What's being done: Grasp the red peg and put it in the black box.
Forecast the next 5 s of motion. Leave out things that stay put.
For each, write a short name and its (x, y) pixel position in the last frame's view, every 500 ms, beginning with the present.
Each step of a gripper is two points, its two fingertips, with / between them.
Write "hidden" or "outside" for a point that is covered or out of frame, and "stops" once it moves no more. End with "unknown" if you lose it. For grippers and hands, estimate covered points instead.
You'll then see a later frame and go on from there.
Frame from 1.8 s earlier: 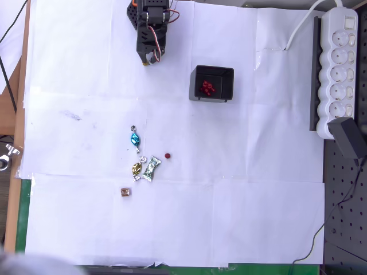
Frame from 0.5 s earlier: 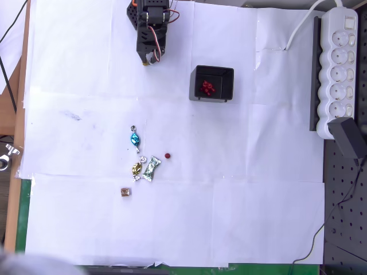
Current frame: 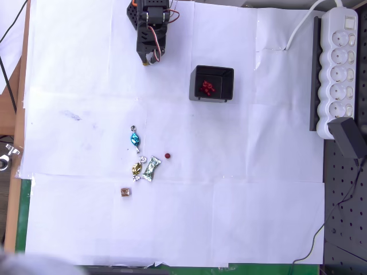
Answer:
black robot gripper: (146, 64)/(151, 64) (146, 64)/(151, 64) (139, 77)/(144, 77) (129, 94)/(134, 95) (132, 106)/(136, 106) (141, 117)/(145, 118) (147, 126)/(152, 126) (153, 124)/(158, 124) (156, 129)/(164, 128) (158, 137)/(183, 133) (158, 143)/(189, 135)

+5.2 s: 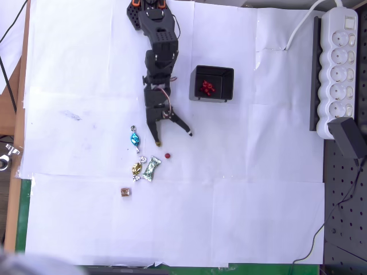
small red peg: (167, 156) (167, 156) (167, 156) (167, 156) (167, 156) (167, 156) (167, 156) (167, 156) (166, 156) (165, 155) (167, 145)
black robot gripper: (158, 146)/(192, 135) (159, 150)/(192, 140) (159, 154)/(192, 145) (160, 156)/(193, 146) (161, 157)/(194, 147) (161, 157)/(193, 148) (161, 158)/(192, 148) (161, 158)/(184, 151) (161, 158)/(174, 154) (161, 156)/(169, 155) (163, 146)/(171, 146)

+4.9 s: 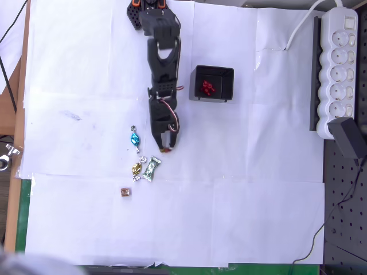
small red peg: (166, 150) (170, 126) (194, 109) (218, 92) hidden hidden hidden (210, 77) stops
black robot gripper: (162, 151)/(170, 151) (167, 125)/(174, 125) (190, 109)/(197, 108) (213, 92)/(221, 91) (218, 86)/(226, 85) (211, 88)/(219, 86) (204, 89)/(211, 88) (172, 103)/(177, 101) (154, 91)/(158, 91) (148, 78)/(153, 77) (148, 74)/(152, 73)

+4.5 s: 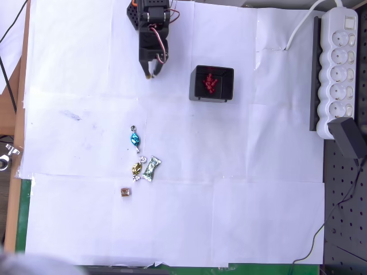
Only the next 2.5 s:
black robot gripper: (148, 78)/(153, 77) (148, 74)/(152, 73) (147, 69)/(152, 68) (147, 65)/(152, 64) stops

